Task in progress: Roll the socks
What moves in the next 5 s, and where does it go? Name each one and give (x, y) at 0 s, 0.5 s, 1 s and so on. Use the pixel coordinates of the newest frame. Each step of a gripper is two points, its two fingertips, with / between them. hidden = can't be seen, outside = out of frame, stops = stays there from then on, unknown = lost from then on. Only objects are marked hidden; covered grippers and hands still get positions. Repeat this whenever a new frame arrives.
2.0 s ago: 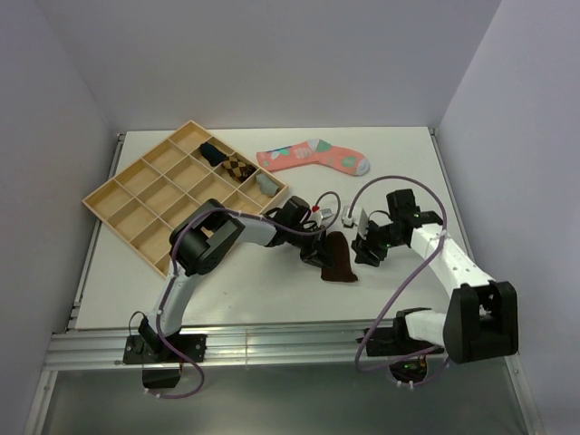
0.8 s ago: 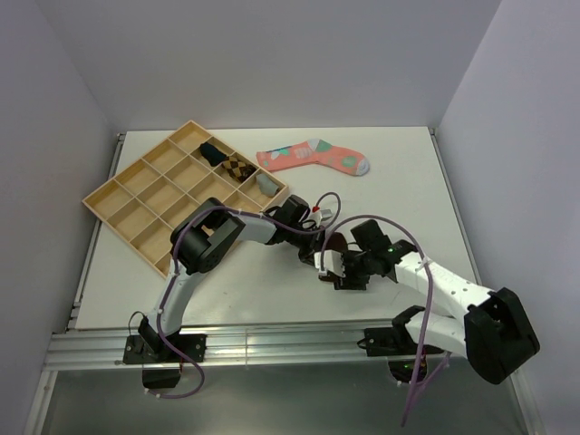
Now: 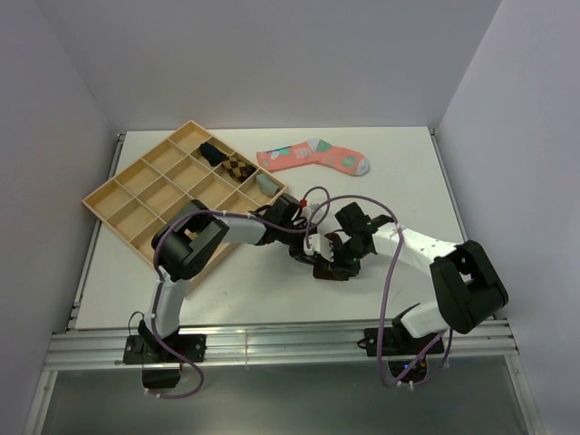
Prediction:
robot's left gripper: (321, 264)/(324, 264) (299, 250)/(301, 249) (305, 257)/(310, 259) (324, 248)/(331, 254) (325, 259)/(331, 266) (333, 264)/(333, 264) stops
robot's right gripper: (338, 277)/(337, 273) (338, 277)/(338, 273) (338, 272)/(339, 271) (338, 272)/(339, 272) (338, 272)/(339, 271) (340, 274)/(342, 273) (341, 266)/(345, 262) (353, 253)/(359, 246) (355, 270)/(359, 254) (347, 275)/(347, 257) (344, 273)/(344, 262)

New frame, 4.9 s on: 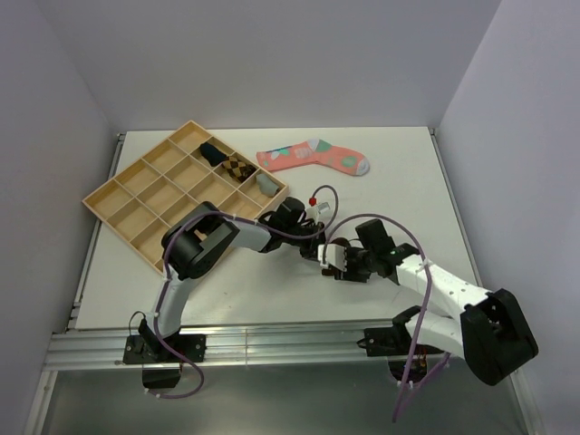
robot's left gripper: (335, 264)/(335, 264) (325, 267)/(327, 266) (307, 265)/(311, 265) (316, 254)/(322, 257) (328, 262)/(334, 268) (331, 262)/(337, 267) stops
robot's right gripper: (344, 275)/(344, 262) (338, 271)/(338, 268) (338, 270)/(338, 268) (338, 271)/(339, 269) (339, 271)/(340, 270) (340, 272)/(341, 271) (342, 271)/(345, 268) (346, 260)/(350, 254) (358, 266)/(364, 253) (353, 275)/(354, 258) (346, 274)/(346, 256)

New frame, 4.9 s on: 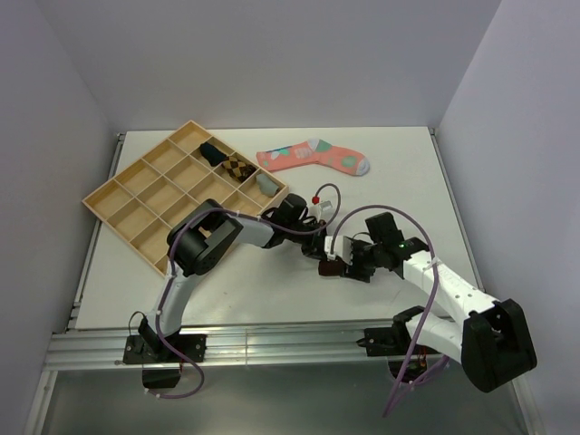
dark brown sock: (335, 266) (334, 266) (333, 266) (331, 266) (327, 264) (325, 263) (324, 263) (325, 262) (329, 261) (335, 259) (344, 256)
robot's left gripper: (336, 263)/(336, 263) (334, 264)/(334, 264) (332, 266)/(332, 266) (332, 265)/(332, 265) (312, 254)/(317, 252) (294, 261)/(301, 257) (313, 267)/(322, 258) (313, 267)/(324, 255) (317, 268)/(326, 257) (333, 259)/(334, 258) (340, 256)/(341, 255)
robot's right gripper: (346, 275)/(347, 257) (344, 277)/(343, 259) (341, 281)/(340, 263) (339, 274)/(338, 265) (334, 269)/(334, 265) (332, 269)/(333, 265) (331, 269)/(333, 265) (332, 268)/(334, 265) (335, 267)/(336, 264) (343, 267)/(344, 264) (347, 264)/(352, 255)

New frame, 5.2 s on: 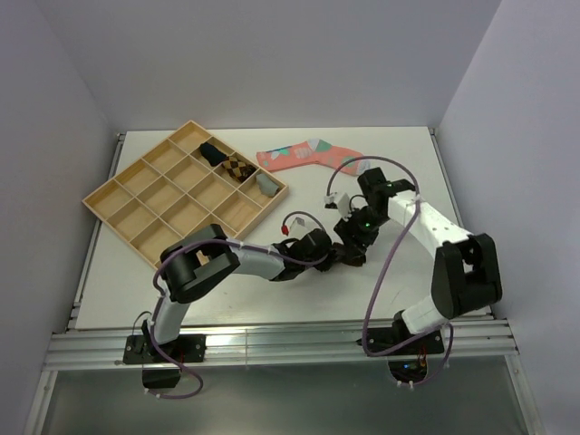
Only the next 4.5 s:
dark brown sock: (347, 255) (341, 248) (316, 223) (244, 153) (202, 167) (189, 176) (189, 177) (186, 177) stops
robot's left gripper: (343, 255)/(343, 254) (340, 251)/(341, 251) (312, 219)/(313, 218) (227, 142)/(228, 142) (193, 165)/(194, 165) (186, 175)/(186, 175) (183, 178)/(189, 172) (183, 171)/(193, 162) (189, 160)/(203, 150) (266, 216)/(282, 215)
robot's right gripper: (349, 257)/(355, 246) (369, 239)/(380, 228) (382, 232)/(394, 222) (381, 224)/(393, 213) (378, 224)/(389, 213) (378, 227)/(389, 216) (378, 227)/(389, 216) (378, 227)/(389, 216) (377, 228)/(390, 217) (373, 226)/(391, 211)

